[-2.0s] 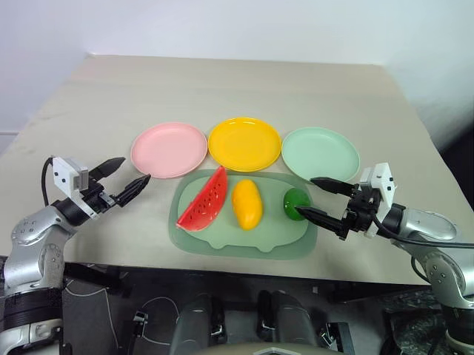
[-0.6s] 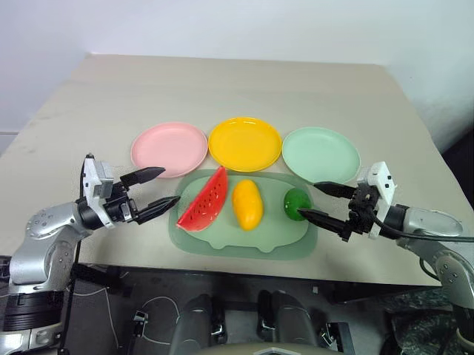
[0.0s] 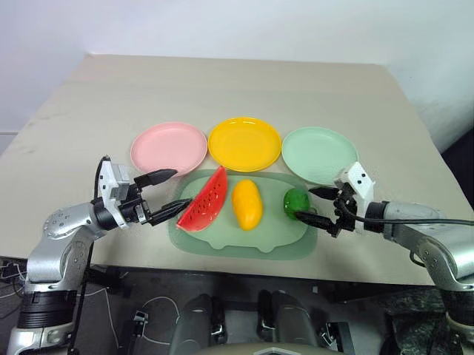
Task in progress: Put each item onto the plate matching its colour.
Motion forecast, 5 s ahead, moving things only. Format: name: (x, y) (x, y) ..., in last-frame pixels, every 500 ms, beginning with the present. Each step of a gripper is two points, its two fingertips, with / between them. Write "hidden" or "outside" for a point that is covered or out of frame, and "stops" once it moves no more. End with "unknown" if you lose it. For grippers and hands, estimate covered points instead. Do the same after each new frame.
green lime: (297, 204) (300, 179) (303, 154) (303, 147) (304, 149) (308, 137) (306, 136) (304, 135) (304, 135) (302, 134) (296, 133)
yellow mango: (247, 204) (247, 204) (247, 204) (246, 204) (245, 204) (245, 204) (244, 204) (237, 209) (258, 194) (253, 150) (240, 143)
red watermelon slice: (205, 202) (205, 202) (205, 202) (204, 202) (203, 202) (203, 202) (201, 202) (201, 201) (201, 201) (199, 202) (194, 203)
left gripper: (178, 172)/(193, 199) (176, 170)/(192, 198) (174, 169)/(191, 196) (171, 169)/(189, 195) (170, 169)/(189, 195) (167, 170)/(186, 196) (170, 163)/(189, 190) (171, 160)/(190, 186) (167, 158)/(187, 185) (161, 161)/(179, 186) (158, 165)/(178, 191)
right gripper: (309, 190)/(294, 214) (311, 167)/(291, 187) (312, 143)/(287, 161) (310, 132)/(287, 148) (312, 126)/(291, 144) (273, 170)/(253, 185) (261, 183)/(240, 193) (244, 197)/(221, 212) (264, 180)/(245, 197) (261, 140)/(241, 152) (248, 134)/(229, 144)

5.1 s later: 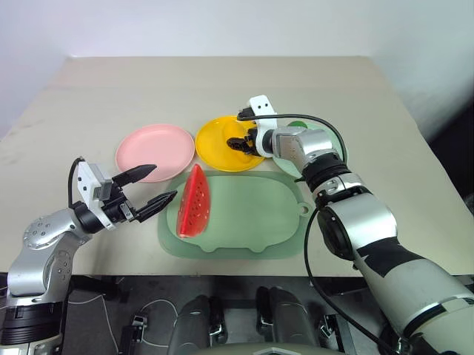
green lime: (295, 132) hidden (295, 133) (300, 134) (305, 136) stops
red watermelon slice: (193, 203) (193, 203) (195, 203) (198, 202) (202, 201) (201, 203) (202, 196) (192, 179) (152, 130) (165, 140) (167, 139)
left gripper: (157, 166)/(178, 192) (154, 156)/(176, 182) (156, 151)/(181, 175) (157, 159)/(185, 178) (168, 168)/(197, 182) (188, 180)/(213, 195) (192, 177)/(215, 189) (184, 164)/(206, 172) (141, 121)/(162, 124) (153, 131)/(173, 134) (146, 127)/(171, 134)
right gripper: (245, 133)/(227, 142) (240, 112)/(217, 122) (262, 120)/(241, 142) (271, 144)/(256, 171) (265, 153)/(250, 179) (265, 150)/(250, 175) (268, 148)/(251, 173) (270, 147)/(252, 171) (270, 144)/(251, 168) (271, 142)/(251, 165) (277, 143)/(257, 166)

